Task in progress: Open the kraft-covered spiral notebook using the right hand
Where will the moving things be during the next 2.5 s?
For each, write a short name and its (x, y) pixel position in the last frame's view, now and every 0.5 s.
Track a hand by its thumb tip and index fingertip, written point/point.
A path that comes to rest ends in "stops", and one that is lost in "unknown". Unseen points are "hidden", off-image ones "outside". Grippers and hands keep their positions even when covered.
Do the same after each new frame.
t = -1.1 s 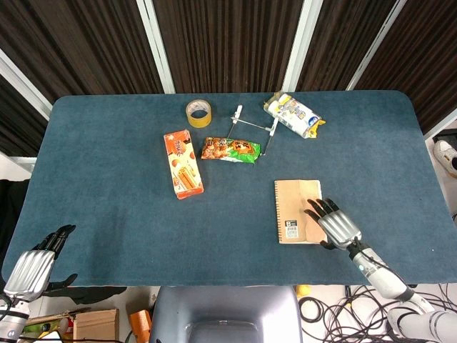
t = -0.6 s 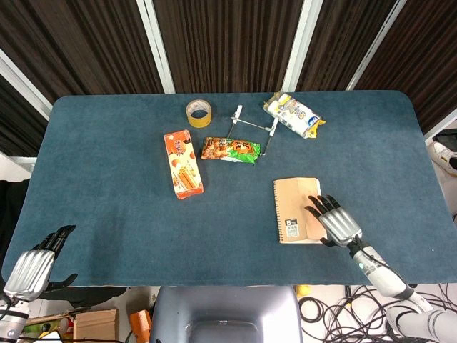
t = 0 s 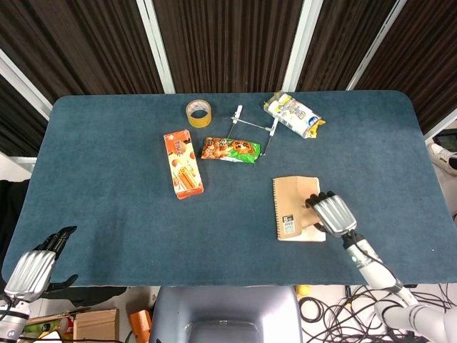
kraft-covered spiral notebook: (298, 209) (295, 204) (284, 204) (272, 205) stops
left robot hand: (78, 275)/(76, 227) (78, 276)/(77, 227) (78, 276)/(76, 227) (77, 276)/(76, 227) (78, 272)/(76, 224) (75, 262)/(71, 215)
right robot hand: (314, 224)/(306, 205) (295, 210)/(282, 188) (261, 200)/(248, 183) (250, 198)/(234, 168) (307, 225)/(302, 187) (371, 245)/(378, 204)

